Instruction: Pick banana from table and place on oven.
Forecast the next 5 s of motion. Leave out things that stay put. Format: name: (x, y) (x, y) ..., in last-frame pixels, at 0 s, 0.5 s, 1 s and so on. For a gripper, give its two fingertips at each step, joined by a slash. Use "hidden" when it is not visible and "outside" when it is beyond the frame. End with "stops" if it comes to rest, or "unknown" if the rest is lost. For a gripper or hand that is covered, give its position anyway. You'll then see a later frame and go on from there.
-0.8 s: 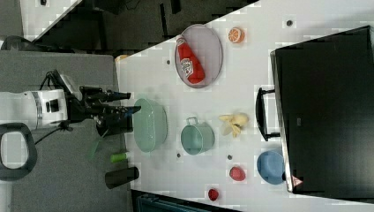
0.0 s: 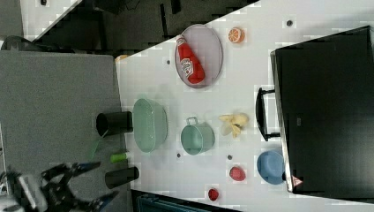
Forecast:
yellow peeled plush banana: (235, 123) (235, 123) (235, 123) (235, 122) (235, 122) (223, 121) (198, 122) (173, 122) (195, 119) (243, 114) (292, 110)
robot gripper: (100, 164)/(119, 192) (147, 144)/(163, 168) (194, 124)/(208, 143) (213, 117)/(224, 132) (222, 118)/(229, 128) (213, 118)/(218, 127) (188, 119)/(192, 130) (162, 119)/(166, 132) (182, 116)/(187, 130) (227, 112)/(234, 127) (272, 108)/(282, 123)

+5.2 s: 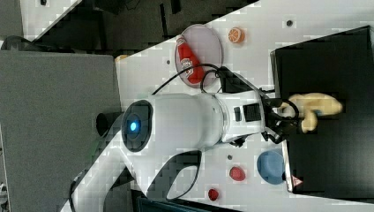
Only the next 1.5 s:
robot gripper: (290, 107)/(301, 121) (230, 115)/(243, 134) (170, 124)/(184, 147) (110, 132)/(126, 161)

